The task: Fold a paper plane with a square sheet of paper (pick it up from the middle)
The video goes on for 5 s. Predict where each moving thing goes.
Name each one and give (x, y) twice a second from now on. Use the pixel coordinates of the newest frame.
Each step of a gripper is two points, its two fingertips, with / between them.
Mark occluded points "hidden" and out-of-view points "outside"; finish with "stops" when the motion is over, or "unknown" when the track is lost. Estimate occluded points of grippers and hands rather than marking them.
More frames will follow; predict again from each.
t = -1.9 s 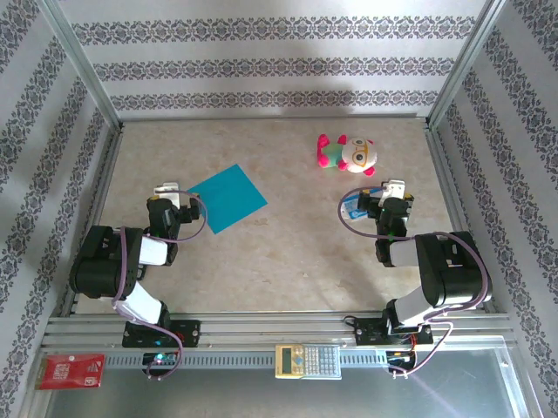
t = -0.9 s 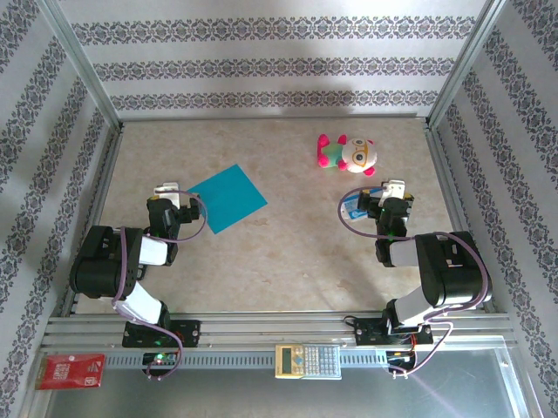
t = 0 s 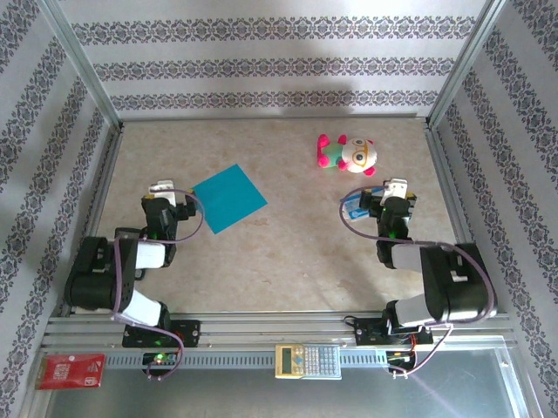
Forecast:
blue square sheet of paper: (227, 198) (227, 198) (227, 198) (227, 198) (227, 198) (231, 203) (241, 215) stops
robot's left gripper: (156, 194)/(187, 192) (151, 190)/(179, 177) (204, 203)/(233, 195) (211, 201)/(238, 190) (215, 198)/(240, 186) (217, 202)/(242, 191) (230, 214)/(257, 212) (227, 218)/(256, 215) stops
robot's right gripper: (371, 188)/(402, 193) (382, 175)/(411, 188) (312, 203)/(341, 204) (303, 205)/(331, 206) (303, 203)/(330, 206) (306, 208)/(332, 212) stops

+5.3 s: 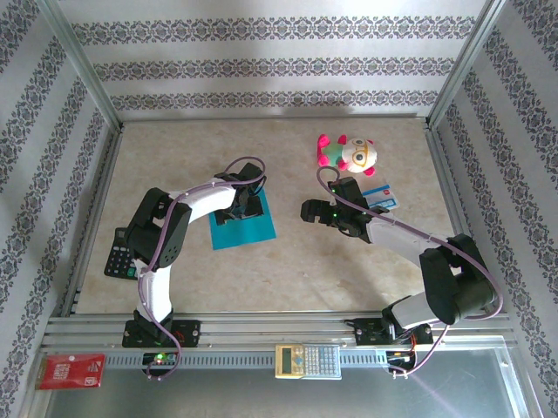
blue square sheet of paper: (241, 218) (254, 220) (291, 211) (291, 226) (285, 240) stops
robot's left gripper: (227, 220)/(253, 214) (246, 218)/(259, 215) (289, 207)/(294, 205) (286, 232)/(292, 229) (278, 240)/(283, 238) (277, 240)/(284, 238) (274, 239)/(283, 237) (272, 239)/(281, 237) stops
robot's right gripper: (306, 211)/(333, 215) (307, 211)/(333, 216) (331, 194)/(358, 202) (312, 210)/(334, 215) (302, 223)/(317, 227) (298, 233)/(303, 234) (293, 227)/(297, 228) (292, 225)/(296, 226) (301, 219)/(306, 221) (303, 227)/(307, 229) (296, 239)/(300, 240)

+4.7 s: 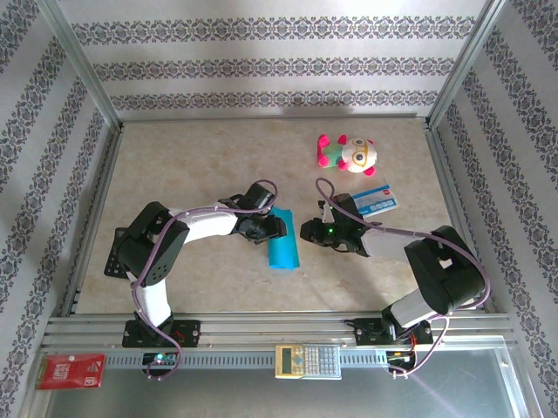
blue square sheet of paper: (282, 239) (282, 239) (282, 238) (282, 238) (282, 238) (281, 238) (280, 237) (275, 233) (273, 231) (275, 232) (270, 235)
robot's left gripper: (270, 238)/(282, 234) (270, 237)/(280, 234) (269, 237)/(280, 233) (269, 237)/(278, 233) (269, 237)/(278, 234) (269, 236)/(279, 233) (268, 235)/(279, 233) (262, 229)/(274, 226) (260, 228)/(272, 224) (267, 228)/(275, 228) (263, 231)/(272, 233)
robot's right gripper: (300, 233)/(304, 235) (296, 246)/(299, 247) (297, 253)/(299, 254) (294, 251)/(297, 253) (297, 252)/(301, 254) (292, 263)/(295, 265) (296, 251)/(299, 252) (309, 237)/(313, 239) (307, 240)/(311, 241) (313, 239)/(316, 241) (317, 243)/(321, 244)

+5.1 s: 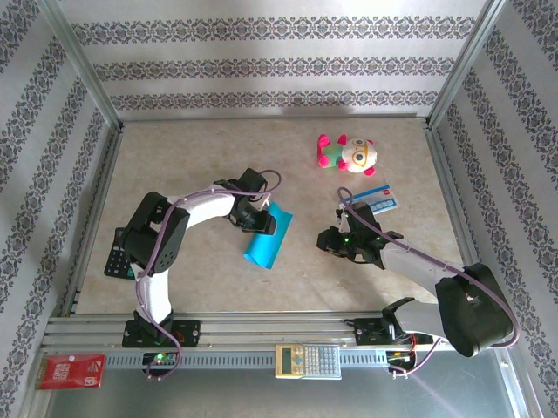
robot's right gripper: (318, 243)/(322, 244) (318, 245)/(322, 246) (318, 245)/(322, 247) (316, 241)/(320, 243) (313, 241)/(317, 242) (313, 241)/(317, 242) (313, 241)/(317, 242) (313, 241)/(317, 243) (313, 241)/(317, 243) (309, 239)/(312, 241) (287, 241)/(289, 242)

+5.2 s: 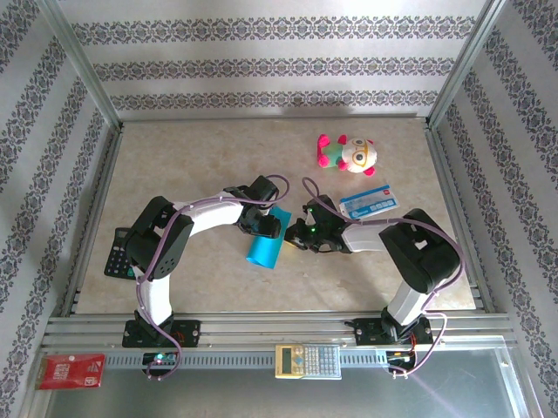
robot's left gripper: (259, 232)/(273, 235) (259, 232)/(273, 235) (259, 232)/(273, 235) (259, 232)/(273, 235) (258, 232)/(274, 235) (248, 226)/(268, 230) (257, 224)/(271, 225) (263, 227)/(273, 226) (268, 231)/(276, 229) (260, 232)/(268, 229) (260, 233)/(269, 230)

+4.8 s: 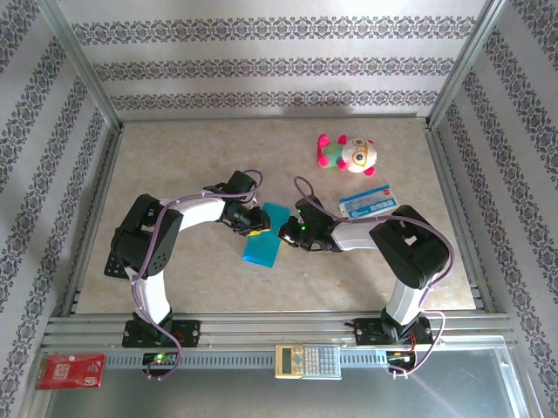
robot's left gripper: (260, 232)/(268, 229) (261, 233)/(269, 230) (254, 242)/(261, 238) (252, 248)/(260, 244) (250, 247)/(258, 243) (248, 253)/(256, 249) (254, 237)/(261, 234) (267, 215)/(274, 212) (264, 213)/(271, 210) (268, 202)/(275, 199) (267, 205)/(274, 201)

